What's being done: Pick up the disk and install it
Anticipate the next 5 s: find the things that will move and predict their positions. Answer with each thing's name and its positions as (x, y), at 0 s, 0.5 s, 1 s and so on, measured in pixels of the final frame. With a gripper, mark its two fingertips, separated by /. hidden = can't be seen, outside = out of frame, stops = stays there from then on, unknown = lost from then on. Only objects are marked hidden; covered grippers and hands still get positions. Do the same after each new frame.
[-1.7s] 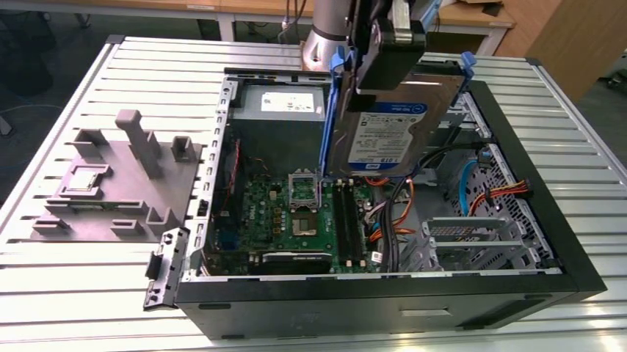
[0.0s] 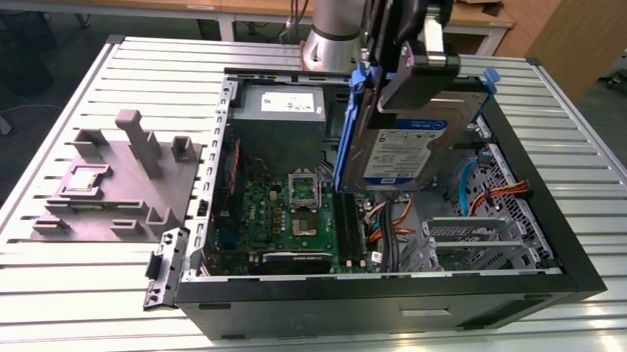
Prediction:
hard disk in blue caddy: (409, 134) (417, 137) (422, 142) (426, 147) (435, 149) (444, 151) (453, 154) (461, 157) (470, 160) (477, 163) (480, 164)
gripper: (374, 102)/(379, 124) (384, 104)/(389, 126) (386, 111)/(392, 133) (389, 116)/(394, 138) (399, 119)/(405, 142) (410, 121)/(418, 144) (414, 128)/(422, 152) (428, 131)/(436, 154) (439, 133)/(448, 156) (448, 134)/(457, 157) (452, 134)/(462, 157)

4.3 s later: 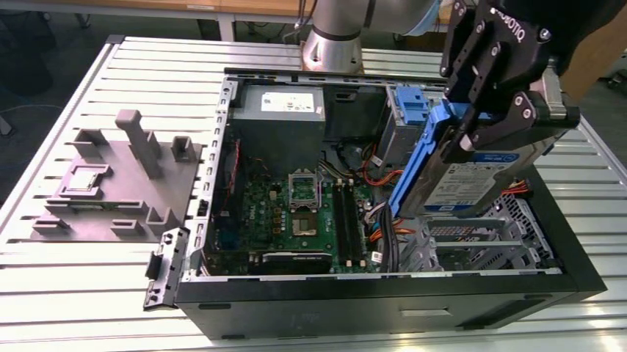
hard disk in blue caddy: (475, 162) (479, 163) (483, 164) (486, 165) (490, 166) (495, 168) (500, 169) (506, 171) (506, 171) (508, 171) (512, 172)
gripper: (444, 133)/(453, 156) (452, 134)/(461, 157) (452, 134)/(462, 157) (453, 136)/(463, 159) (458, 137)/(468, 160) (468, 138)/(478, 161) (474, 140)/(484, 163) (477, 142)/(488, 166) (477, 143)/(488, 166) (479, 143)/(490, 166) (485, 144)/(496, 167)

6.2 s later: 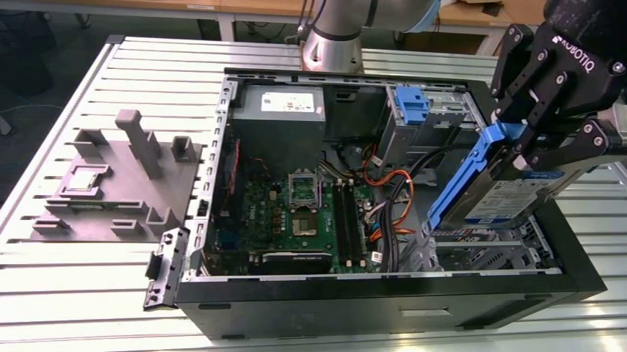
hard disk in blue caddy: (518, 177) (519, 179) (519, 182) (518, 185) (517, 186) (516, 188) (516, 189) (515, 191) (513, 193) (482, 224) (462, 243)
gripper: (491, 150)/(502, 173) (491, 152)/(502, 175) (493, 155)/(504, 179) (493, 158)/(504, 181) (491, 160)/(502, 183) (490, 162)/(501, 186) (488, 165)/(499, 188) (488, 165)/(499, 188) (488, 164)/(499, 188) (487, 163)/(500, 192) (485, 167)/(498, 196)

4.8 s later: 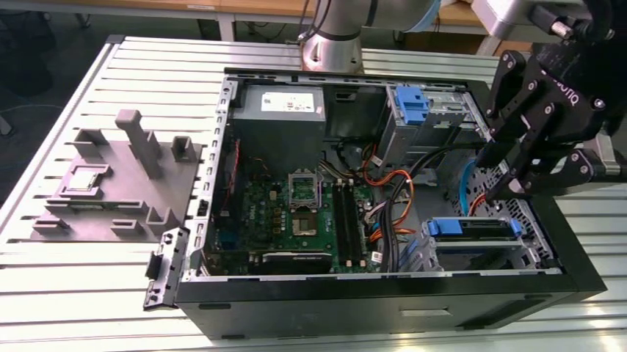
gripper: (486, 165)/(499, 194) (483, 171)/(495, 199) (482, 185)/(487, 197) (480, 195)/(481, 196) (476, 200)/(477, 200) (473, 205)/(473, 205) (469, 209)/(469, 209) stops

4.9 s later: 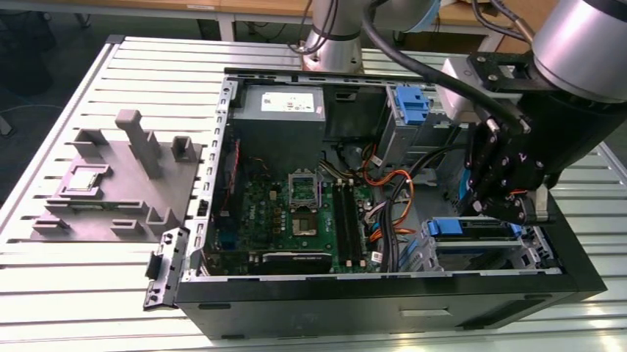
gripper: (469, 210)/(469, 210) (472, 207)/(472, 207) (474, 206)/(474, 207) (475, 206)/(475, 207) (478, 206)/(478, 206) (483, 204)/(483, 204) (486, 204)/(486, 204) stops

